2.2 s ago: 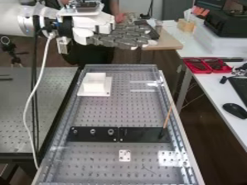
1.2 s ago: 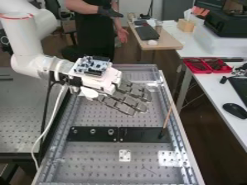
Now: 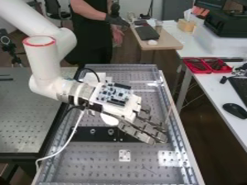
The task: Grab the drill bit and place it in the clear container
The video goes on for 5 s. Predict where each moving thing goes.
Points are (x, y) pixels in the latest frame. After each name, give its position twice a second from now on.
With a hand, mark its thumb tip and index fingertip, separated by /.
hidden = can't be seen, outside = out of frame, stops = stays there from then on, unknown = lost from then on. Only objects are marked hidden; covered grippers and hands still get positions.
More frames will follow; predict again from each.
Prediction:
five-fingered robot hand: (139, 115)/(149, 117) (141, 122)/(150, 123) (142, 127)/(151, 128) (143, 129)/(151, 129) (144, 130)/(152, 130) (144, 131)/(151, 131) (143, 132)/(151, 132) (143, 132)/(150, 133) stops
human hand in black glove on the left: (122, 26)/(127, 28) (122, 28)/(127, 29) (122, 29)/(127, 31) (123, 30)/(128, 31) stops

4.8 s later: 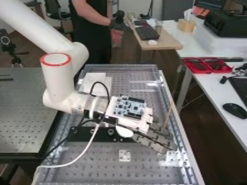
five-fingered robot hand: (144, 132)/(149, 133) (143, 132)/(148, 133) (142, 132)/(147, 133) (141, 132)/(147, 133) (142, 132)/(147, 133) (146, 126)/(151, 127) (150, 98)/(155, 98) (151, 57)/(157, 57) (146, 45)/(151, 45) (147, 58)/(152, 58) (147, 70)/(154, 70)
human hand in black glove on the left: (124, 31)/(129, 33) (124, 31)/(128, 33) (123, 31)/(128, 33) (123, 31)/(127, 33) (123, 31)/(128, 33) (125, 26)/(129, 27) (125, 15)/(130, 15) (124, 3)/(130, 2) (124, 7)/(130, 6) (125, 14)/(131, 14) (125, 17)/(131, 18)
bare human hand on the right: (122, 34)/(120, 44) (122, 34)/(120, 44) (122, 34)/(120, 44) (122, 34)/(120, 43) (122, 34)/(120, 44) (122, 34)/(119, 44) outside outside outside (123, 30)/(120, 37) (125, 30)/(122, 39)

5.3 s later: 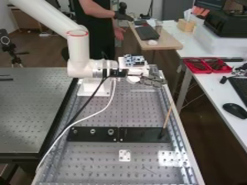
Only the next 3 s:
five-fingered robot hand: (147, 78)/(155, 78) (146, 60)/(161, 64) (143, 46)/(160, 51) (141, 41)/(158, 46) (139, 36)/(157, 44) (136, 30)/(155, 41) (132, 24)/(153, 38)
human hand in black glove on the left: (125, 19)/(132, 20) (124, 8)/(132, 10) (123, 3)/(131, 5) (122, 2)/(130, 5) outside outside outside
bare human hand on the right: (125, 31)/(123, 40) (134, 32)/(137, 35) (140, 34)/(147, 32) (140, 35)/(147, 33) outside outside outside

